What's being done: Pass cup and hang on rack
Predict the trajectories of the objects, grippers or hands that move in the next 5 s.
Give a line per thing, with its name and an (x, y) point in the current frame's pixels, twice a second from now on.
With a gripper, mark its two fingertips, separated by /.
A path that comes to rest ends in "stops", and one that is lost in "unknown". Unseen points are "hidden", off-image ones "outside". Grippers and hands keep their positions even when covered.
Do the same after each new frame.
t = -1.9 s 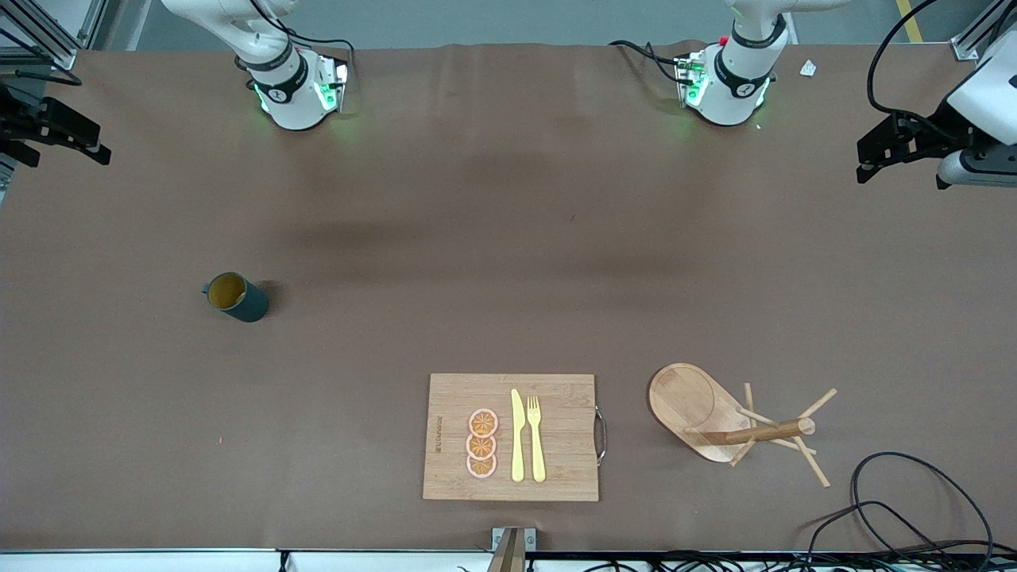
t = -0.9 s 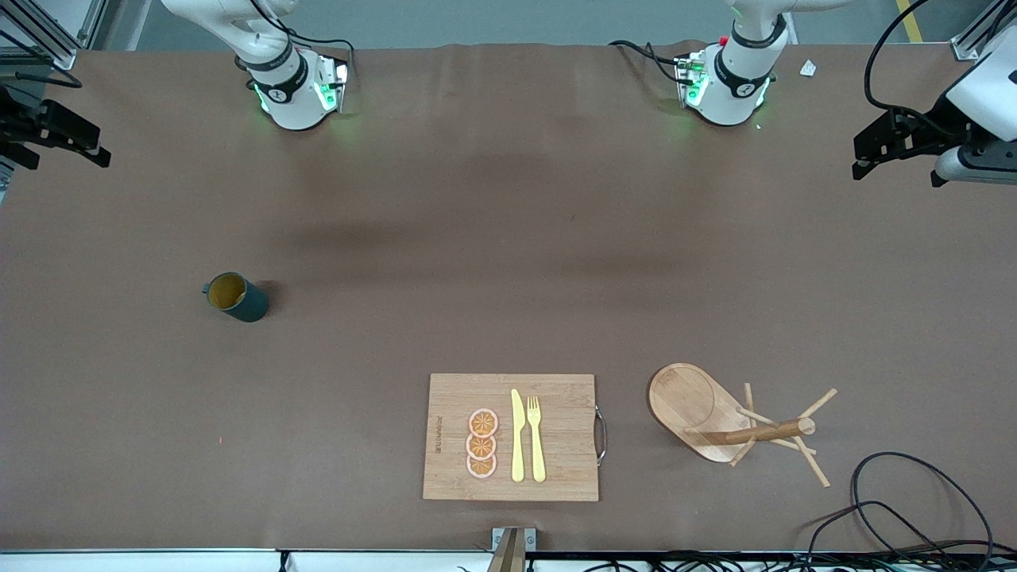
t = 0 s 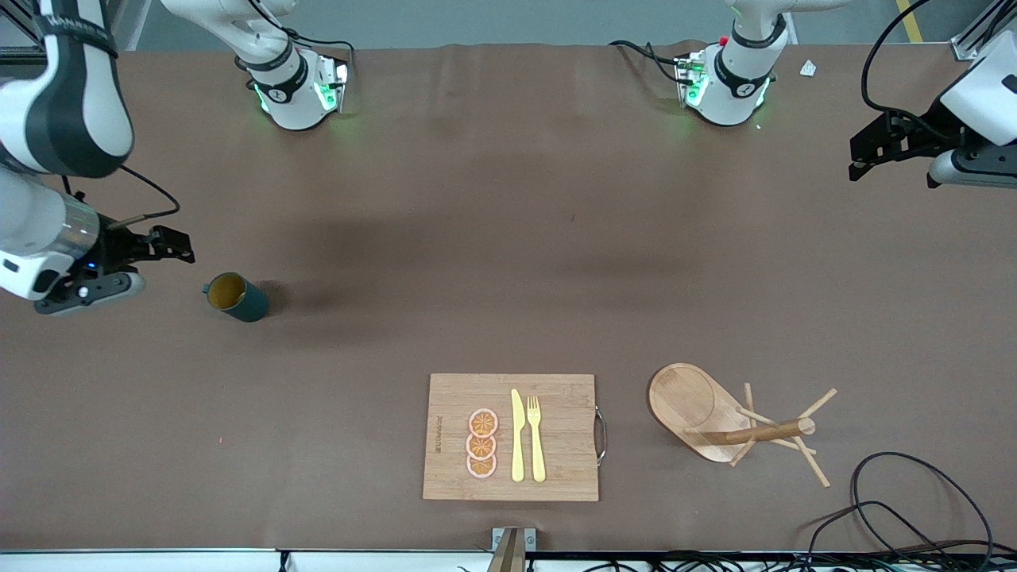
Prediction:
dark teal mug: (237, 297) (237, 297) (242, 293) (247, 289) (253, 284) (299, 271) (400, 262) (487, 272) (499, 277) (511, 282) (522, 286)
robot's left gripper: (853, 177)/(924, 183) (854, 179)/(925, 185) (856, 180)/(928, 185) (856, 180)/(928, 186) (854, 182)/(925, 188) (855, 182)/(926, 188) (857, 182)/(928, 188) (854, 182)/(926, 188) (821, 190)/(891, 200) (750, 210)/(815, 216) (686, 224)/(748, 223)
robot's right gripper: (137, 274)/(189, 258) (167, 301)/(207, 275) (188, 309)/(224, 285) (212, 301)/(229, 290) (230, 294)/(231, 293) (273, 281)/(274, 279) (384, 265)/(386, 265) (470, 277)/(472, 276) (495, 294)/(497, 293) stops

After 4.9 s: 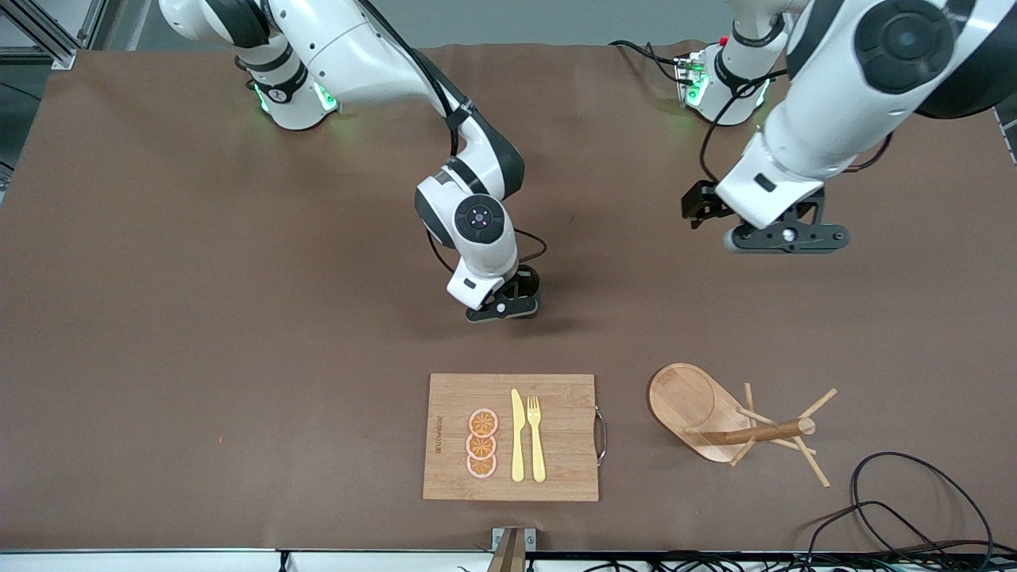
robot's left gripper: (692, 224)/(754, 224) (681, 227)/(741, 225) (673, 223)/(733, 222) (663, 220)/(723, 217) (628, 217)/(686, 210) (577, 211)/(630, 197) (522, 216)/(566, 194) (487, 237)/(525, 214) (486, 249)/(518, 227) (490, 257)/(516, 237) (489, 268)/(513, 249)
robot's right gripper: (501, 294)/(503, 293) (506, 284)/(508, 284) (506, 279)/(513, 279) (483, 279)/(520, 280) (399, 290)/(447, 292) (253, 293)/(307, 293) (146, 262)/(203, 261) (88, 246)/(147, 244) (88, 254)/(148, 252) (90, 246)/(149, 243) (78, 222)/(139, 223)

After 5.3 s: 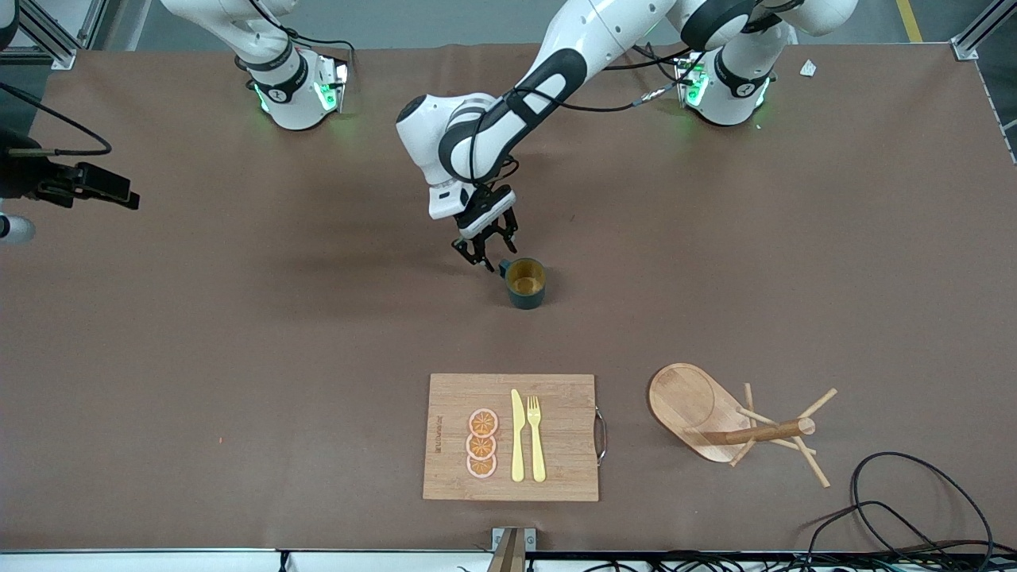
dark teal mug: (524, 283) (524, 283) (522, 284) (522, 288) (543, 297) (568, 307) (585, 321) (614, 344) (660, 376) (694, 396) (704, 400)
robot's left gripper: (492, 268)/(513, 251) (499, 273)/(516, 257) (503, 269)/(509, 263) (497, 274)/(504, 268) (516, 279)/(524, 272) (548, 286)/(555, 278) (577, 306)/(583, 296) (617, 330)/(620, 319) (678, 371)/(677, 359) (727, 386)/(725, 373) (720, 391)/(718, 379)
robot's right gripper: (74, 200)/(134, 202) (70, 178)/(131, 179) (64, 169)/(125, 171) (54, 165)/(116, 167) stops

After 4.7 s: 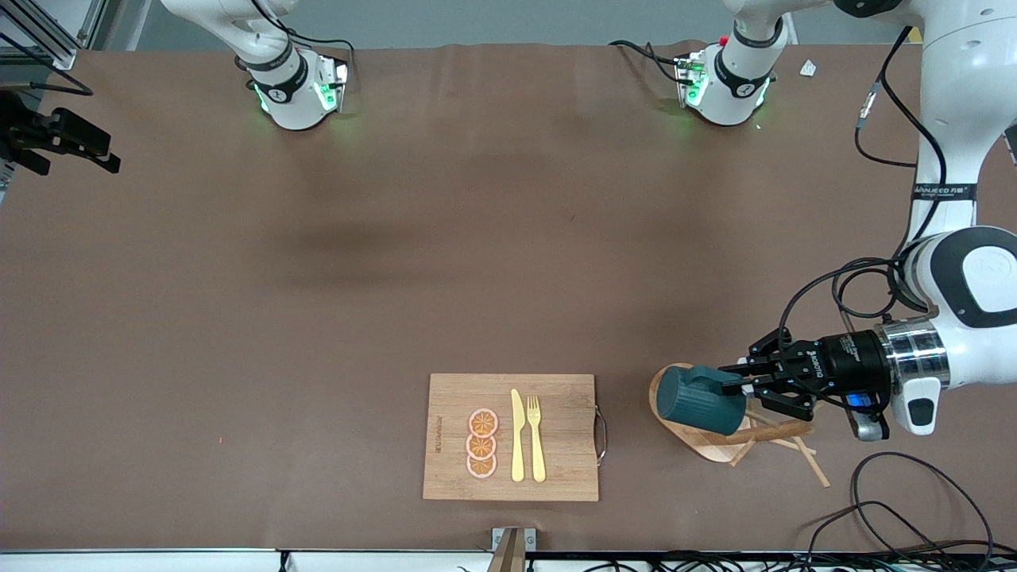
dark teal mug: (702, 399) (705, 400) (721, 398) (729, 397) (729, 400) (737, 403) (743, 405) (744, 405) (740, 413) stops
robot's left gripper: (722, 388)/(720, 376) (725, 390)/(722, 379) (746, 385)/(743, 375) (752, 384)/(750, 375) (752, 387)/(750, 378) (757, 389)/(755, 380) (766, 391)/(763, 382) (765, 392)/(762, 382) (770, 400)/(763, 382) (794, 414)/(777, 371) (782, 375)/(791, 339)

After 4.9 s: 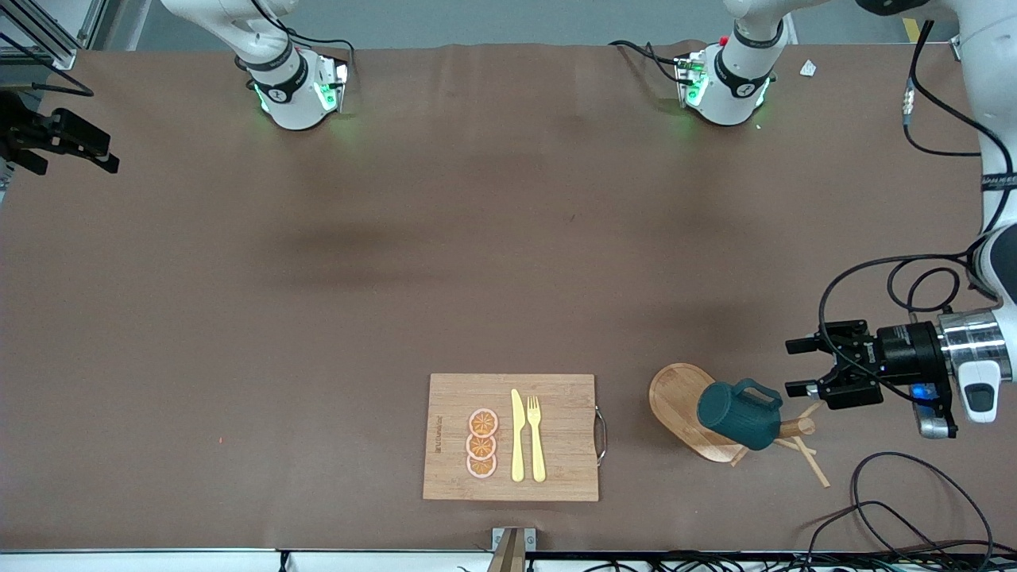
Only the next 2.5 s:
robot's left gripper: (787, 388)/(787, 349) (792, 332)/(824, 304) (827, 288)/(886, 272) (846, 211)/(915, 211) (822, 169)/(890, 171) (830, 172)/(898, 173)

